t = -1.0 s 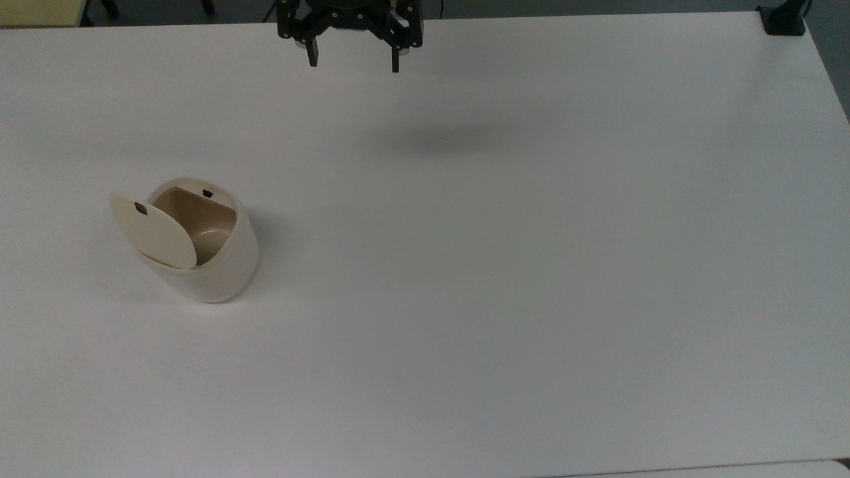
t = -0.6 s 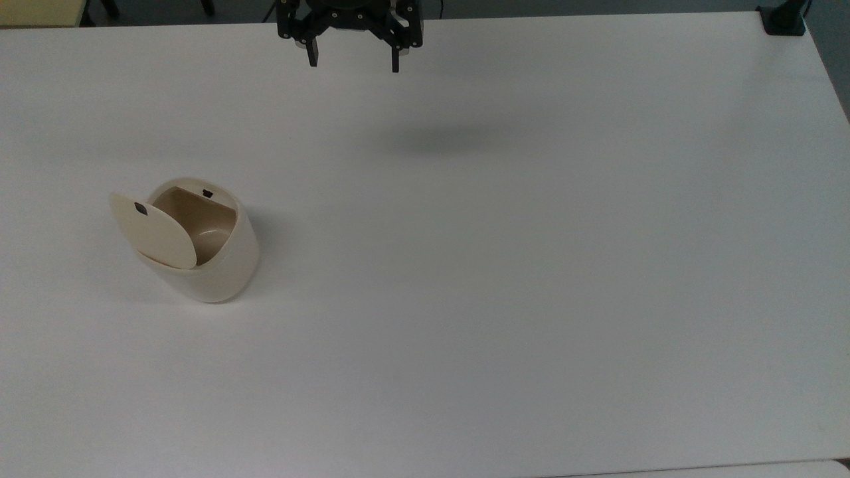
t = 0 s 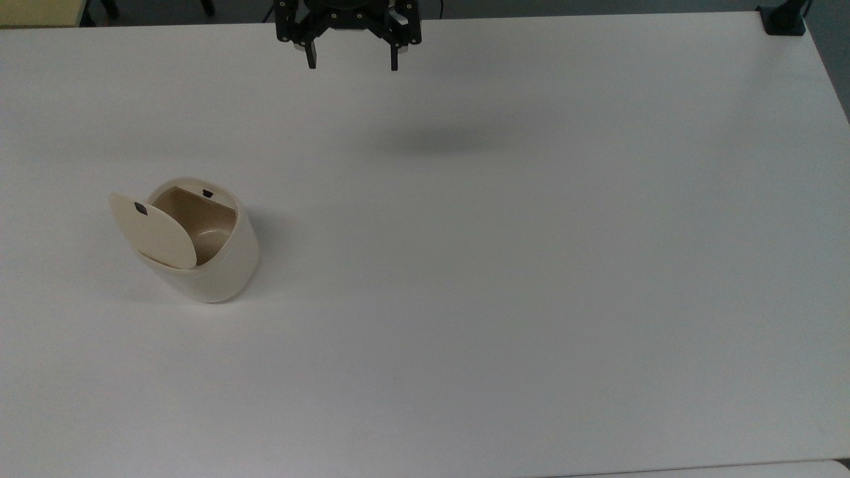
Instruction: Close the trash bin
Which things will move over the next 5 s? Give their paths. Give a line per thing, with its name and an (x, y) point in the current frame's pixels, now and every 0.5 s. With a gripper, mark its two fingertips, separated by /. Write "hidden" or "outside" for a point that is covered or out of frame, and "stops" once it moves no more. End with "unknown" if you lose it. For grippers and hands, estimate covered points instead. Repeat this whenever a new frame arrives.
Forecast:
cream trash bin lid: (154, 232) (154, 232) (154, 232) (154, 232) (154, 232) (154, 232) (155, 232) (165, 224) (185, 223) stops
gripper: (317, 64)/(391, 66) (332, 71)/(373, 71) (353, 73)/(353, 73) (348, 77)/(349, 77) (250, 128)/(250, 128) (130, 178)/(131, 179) (101, 213)/(102, 213) (145, 202)/(146, 202) (198, 204)/(199, 205) (206, 197)/(206, 198) (289, 148)/(290, 148)

